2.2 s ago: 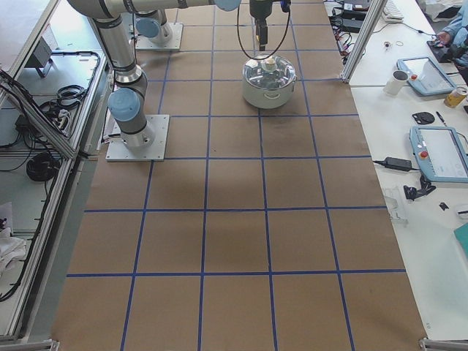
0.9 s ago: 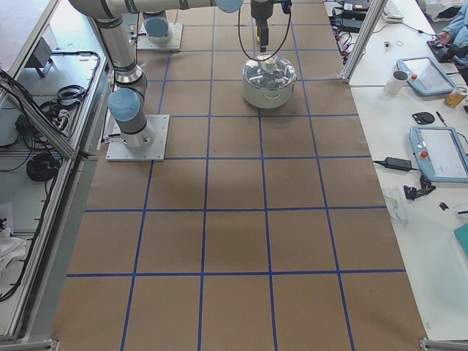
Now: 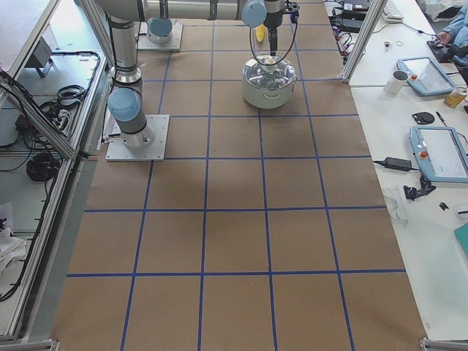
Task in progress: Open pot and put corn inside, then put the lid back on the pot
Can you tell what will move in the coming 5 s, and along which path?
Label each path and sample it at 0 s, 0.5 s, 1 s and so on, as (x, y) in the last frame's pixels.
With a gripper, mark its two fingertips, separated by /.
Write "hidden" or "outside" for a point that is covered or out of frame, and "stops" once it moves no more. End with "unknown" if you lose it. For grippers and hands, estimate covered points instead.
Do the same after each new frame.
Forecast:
glass pot lid: (269, 72) (269, 72) (269, 72) (269, 72) (269, 72) (269, 71) (270, 71) (272, 73) (269, 79) stops
yellow corn cob: (260, 33) hidden hidden hidden hidden hidden hidden (265, 18) hidden hidden (286, 45)
right gripper: (273, 56)/(273, 51) (272, 62)/(272, 57) (271, 68)/(271, 62) (271, 70)/(271, 63) (271, 71)/(271, 64) (272, 68)/(272, 63) (274, 66)/(274, 63) (276, 67)/(276, 63) (274, 73)/(273, 70) stops
left gripper: (257, 16)/(265, 16) (256, 24)/(265, 24) (256, 31)/(265, 31) (257, 32)/(264, 32) (257, 34)/(264, 34) (257, 33)/(264, 33) (258, 29)/(265, 29) (261, 20)/(268, 20) (273, 24)/(279, 24) (278, 34)/(285, 35) (283, 45)/(290, 46)

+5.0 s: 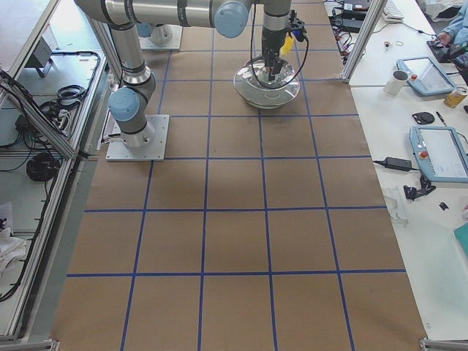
glass pot lid: (267, 81) (267, 81) (266, 82) (264, 84) (263, 84) (268, 76) (273, 68) (273, 64) (271, 64) (270, 66) (269, 68)
yellow corn cob: (286, 45) (284, 54) (280, 63) (277, 72) (273, 80) stops
right gripper: (273, 76)/(271, 72) (273, 76)/(271, 72) (272, 77)/(269, 73) (271, 78)/(268, 74) (270, 77)/(267, 74) (273, 70)/(272, 66) (277, 62)/(276, 59) (277, 60)/(276, 57) (276, 60)/(275, 57) (274, 62)/(273, 59) (272, 64)/(272, 60)
left gripper: (283, 45)/(290, 46) (281, 54)/(287, 55) (277, 60)/(285, 62) (272, 66)/(282, 68) (268, 72)/(279, 73) outside outside outside outside outside outside

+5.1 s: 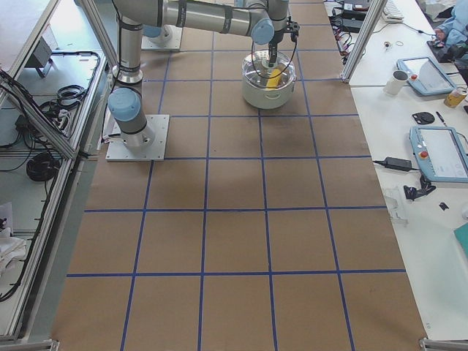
right gripper: (271, 64)/(271, 61) (271, 65)/(271, 62) (271, 66)/(271, 62) (272, 67)/(272, 63) (273, 69)/(273, 63) (273, 68)/(273, 62) (271, 63)/(271, 57) (269, 58)/(268, 52) (268, 55)/(268, 48) (268, 51)/(267, 45) (267, 49)/(266, 43)

